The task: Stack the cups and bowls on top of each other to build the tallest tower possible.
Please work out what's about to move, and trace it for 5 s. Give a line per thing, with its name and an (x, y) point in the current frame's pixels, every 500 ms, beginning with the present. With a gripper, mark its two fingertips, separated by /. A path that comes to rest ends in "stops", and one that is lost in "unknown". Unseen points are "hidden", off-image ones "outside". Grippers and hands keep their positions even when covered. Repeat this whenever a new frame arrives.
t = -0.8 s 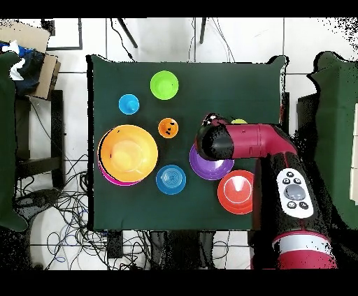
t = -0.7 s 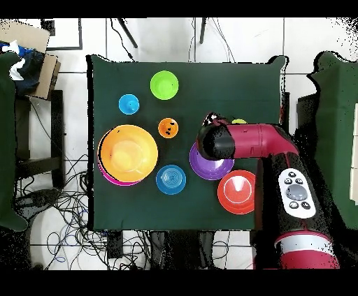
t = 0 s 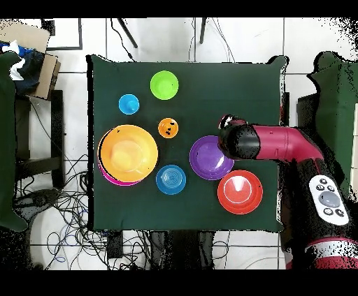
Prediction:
gripper: (231, 118)/(241, 123) (232, 119)/(243, 124) (230, 119)/(240, 123) (221, 117)/(232, 121) (213, 115)/(223, 119) (213, 116)/(224, 120) (216, 116)/(227, 120) (229, 120)/(239, 124) (229, 124)/(239, 128) (227, 126)/(237, 130) (226, 126)/(236, 130)

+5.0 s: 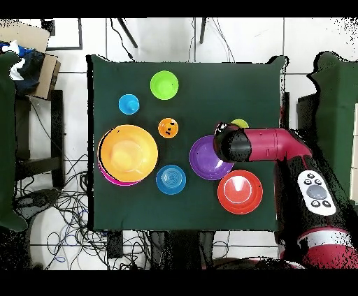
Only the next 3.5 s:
yellow-green cup: (239, 128) (239, 128) (238, 129) (228, 130) stops
gripper: (226, 126)/(236, 130) (222, 125)/(232, 128) (217, 124)/(227, 127) (213, 125)/(223, 128) (215, 127)/(225, 129) stops

